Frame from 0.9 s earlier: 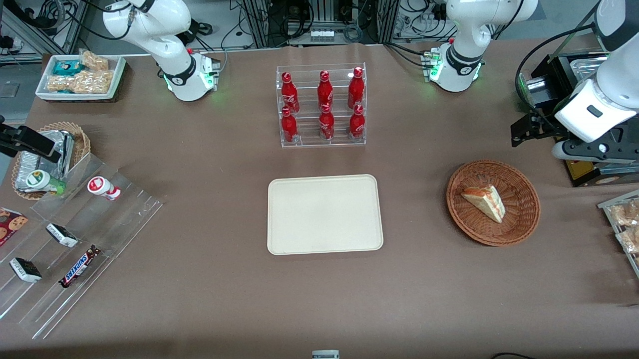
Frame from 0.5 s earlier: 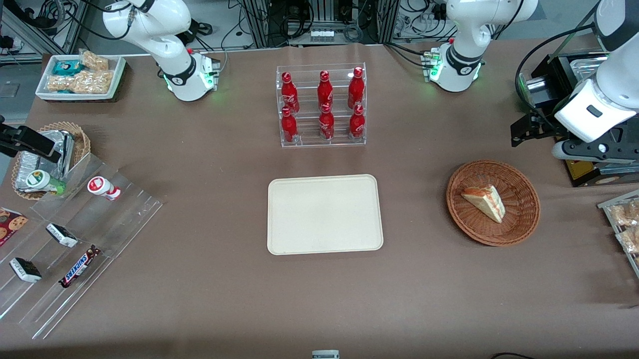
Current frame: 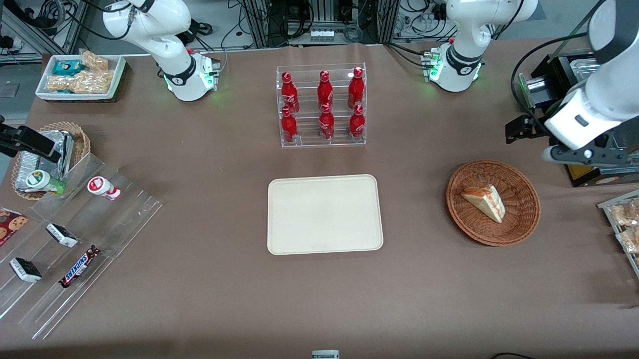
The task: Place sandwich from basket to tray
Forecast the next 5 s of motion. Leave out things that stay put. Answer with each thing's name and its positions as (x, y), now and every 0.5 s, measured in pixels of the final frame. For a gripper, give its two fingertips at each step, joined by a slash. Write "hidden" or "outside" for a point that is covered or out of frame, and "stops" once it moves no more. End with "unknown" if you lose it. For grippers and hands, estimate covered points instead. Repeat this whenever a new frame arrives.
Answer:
triangular sandwich: (484, 202) (484, 202) (484, 202) (484, 202) (483, 202) (461, 201) (434, 201) (364, 209) (337, 211) (329, 210) (323, 208)
gripper: (509, 140)/(548, 143) (486, 161)/(518, 162) (492, 179)/(519, 171) (493, 208)/(504, 185) (480, 207)/(488, 185) (481, 196)/(485, 188) (430, 193)/(435, 187) (359, 196)/(363, 193) (333, 198)/(337, 197) (325, 198)/(329, 198) (315, 197)/(331, 194)

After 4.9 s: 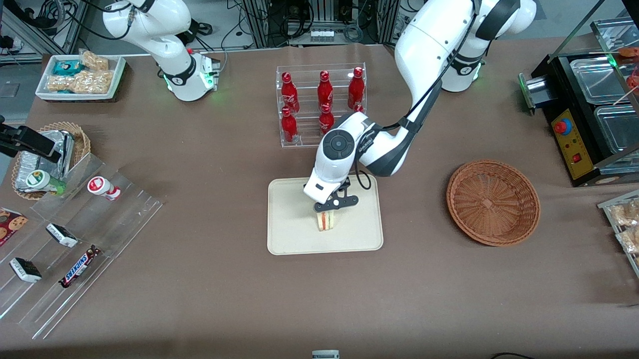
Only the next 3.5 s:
gripper: (318, 197)/(330, 194) (306, 197)/(335, 191) (353, 200)/(383, 189) (410, 204)/(441, 193) (476, 185)/(509, 177) (502, 156)/(538, 152) (528, 136)/(571, 138) (527, 140)/(571, 143)

